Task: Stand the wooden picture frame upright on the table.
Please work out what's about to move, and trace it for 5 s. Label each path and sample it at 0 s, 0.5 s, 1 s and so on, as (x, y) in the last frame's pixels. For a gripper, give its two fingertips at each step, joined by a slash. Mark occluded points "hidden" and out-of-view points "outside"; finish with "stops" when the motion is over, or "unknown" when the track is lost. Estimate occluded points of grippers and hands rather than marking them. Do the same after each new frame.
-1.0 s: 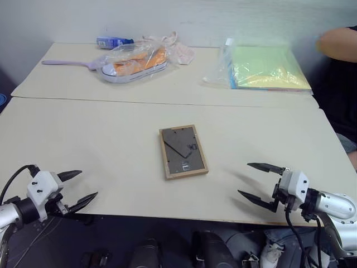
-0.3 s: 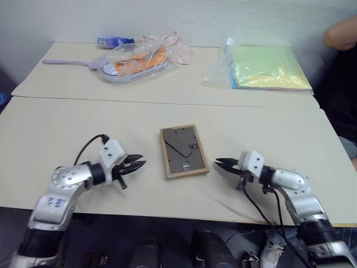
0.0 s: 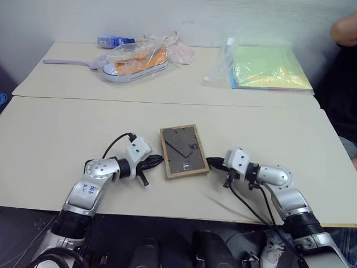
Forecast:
wooden picture frame: (184, 152) (181, 153) (186, 153) (186, 149) (187, 141) (187, 140) (186, 146) (187, 143) (194, 131) (200, 140) (203, 145)
left gripper: (162, 157)/(164, 159) (148, 159)/(152, 162) (168, 167)/(170, 165) (180, 163)/(182, 160) (176, 159)/(179, 158) (174, 158)/(177, 157) (172, 160)/(174, 158) (161, 157)/(163, 154) (136, 149)/(138, 147) (132, 154)/(140, 174) (133, 151)/(142, 171)
right gripper: (206, 159)/(206, 161) (208, 165)/(207, 167) (206, 166)/(205, 167) (204, 162)/(203, 166) (199, 136)/(192, 151) (198, 127)/(189, 151) (205, 133)/(203, 163) (202, 137)/(203, 160) (200, 133)/(197, 140) (204, 146)/(199, 151) (208, 151)/(202, 158)

